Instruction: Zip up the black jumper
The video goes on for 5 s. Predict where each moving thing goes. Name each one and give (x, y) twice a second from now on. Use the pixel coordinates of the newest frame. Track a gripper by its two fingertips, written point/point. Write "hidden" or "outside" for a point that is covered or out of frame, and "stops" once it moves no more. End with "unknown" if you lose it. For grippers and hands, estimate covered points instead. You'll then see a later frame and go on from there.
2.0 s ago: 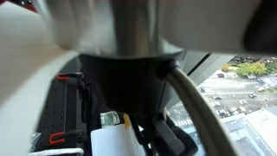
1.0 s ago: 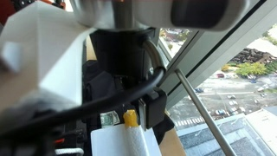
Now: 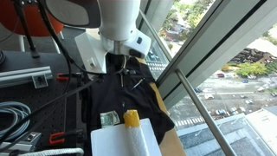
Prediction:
black two-finger gripper: (123, 89)/(115, 80) (127, 100)/(118, 91) (129, 106)/(119, 99) (128, 107)/(119, 101) (127, 107)/(119, 101) (126, 107)/(120, 102) (125, 106)/(122, 104) (124, 107)/(123, 106) (125, 106)/(123, 106) (124, 102)/(122, 101) (124, 100)/(122, 100)

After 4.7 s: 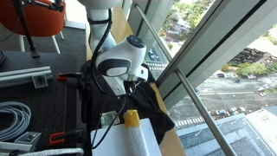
small zipper pull: (123, 104) (123, 104) (123, 104) (123, 104) (123, 104) (123, 104) (123, 102) (122, 97) (121, 94) (120, 91) (120, 88)
black two-finger gripper: (124, 99)/(122, 98) (124, 102)/(122, 101) (124, 104)/(122, 103) (124, 105)/(122, 104) (124, 105)/(122, 104) (125, 104)/(123, 103) (124, 101)/(122, 100) (123, 96)/(121, 95) (122, 92)/(120, 91) (121, 89)/(120, 88) (121, 86)/(119, 85)

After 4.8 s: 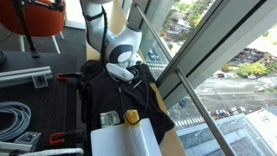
small zipper pull: (120, 89) (119, 86) (119, 82) (118, 80) (117, 78) (117, 76) (116, 73) (116, 71) (115, 69) (114, 66) (113, 63)
black two-finger gripper: (121, 88)/(119, 87) (120, 84)/(118, 83) (120, 81)/(118, 80) (119, 79)/(117, 78) (118, 77)/(116, 76) (118, 74)/(116, 74) (117, 72)/(115, 71) (116, 70)/(115, 69) (116, 67)/(114, 66) (115, 65)/(113, 64) (114, 62)/(112, 61)

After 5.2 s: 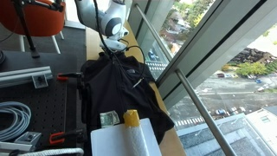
small zipper pull: (113, 62) (112, 61) (110, 57) (109, 53) (109, 53) (109, 53) stops
black two-finger gripper: (114, 61)/(112, 60) (113, 59)/(111, 59) (111, 55)/(109, 54) (110, 52)/(108, 51) (110, 51)/(108, 50) (110, 51)/(109, 50) (114, 54)/(108, 52) (120, 59)/(108, 56) (128, 63)/(112, 58) (136, 65)/(117, 59) (145, 68)/(122, 60)

